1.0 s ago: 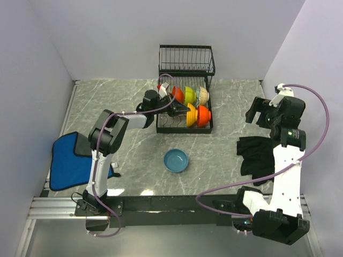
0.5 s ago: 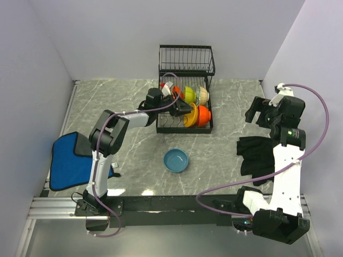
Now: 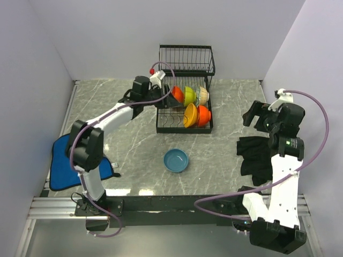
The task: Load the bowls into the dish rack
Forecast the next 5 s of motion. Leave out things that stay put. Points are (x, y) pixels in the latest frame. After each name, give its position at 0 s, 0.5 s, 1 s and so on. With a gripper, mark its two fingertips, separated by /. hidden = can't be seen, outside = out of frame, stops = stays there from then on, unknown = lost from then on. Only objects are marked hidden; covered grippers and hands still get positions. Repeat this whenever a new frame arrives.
blue bowl: (176, 161) (176, 161) (176, 161) (176, 161) (175, 141) (178, 112) (179, 108) (180, 111) (180, 113) (178, 114) (176, 115)
robot's left gripper: (175, 105)/(181, 105) (170, 148)/(169, 158) (173, 164)/(170, 175) (174, 168)/(173, 173) (173, 166)/(173, 166) (180, 122)/(180, 122) (182, 110)/(182, 110) (181, 107)/(181, 107) (180, 110)/(180, 110) (180, 109)/(180, 108) (176, 111)/(179, 106)
robot's right gripper: (244, 115)/(264, 119) (241, 124)/(260, 127) (241, 126)/(261, 129) (239, 127)/(258, 129) (238, 125)/(258, 127) (240, 117)/(259, 120) (243, 111)/(263, 114) (243, 111)/(263, 114) (243, 111)/(263, 114) (244, 109)/(264, 112) (244, 109)/(264, 111)

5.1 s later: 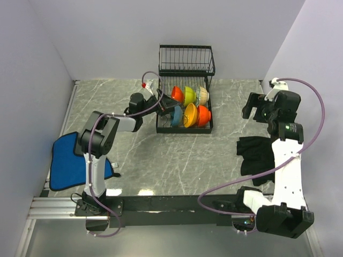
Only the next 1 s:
robot's left gripper: (175, 109)/(180, 103) (164, 108)/(173, 105) (140, 101)/(155, 106)
robot's right gripper: (244, 109)/(264, 112) (241, 115)/(261, 118) (246, 135)/(266, 139)

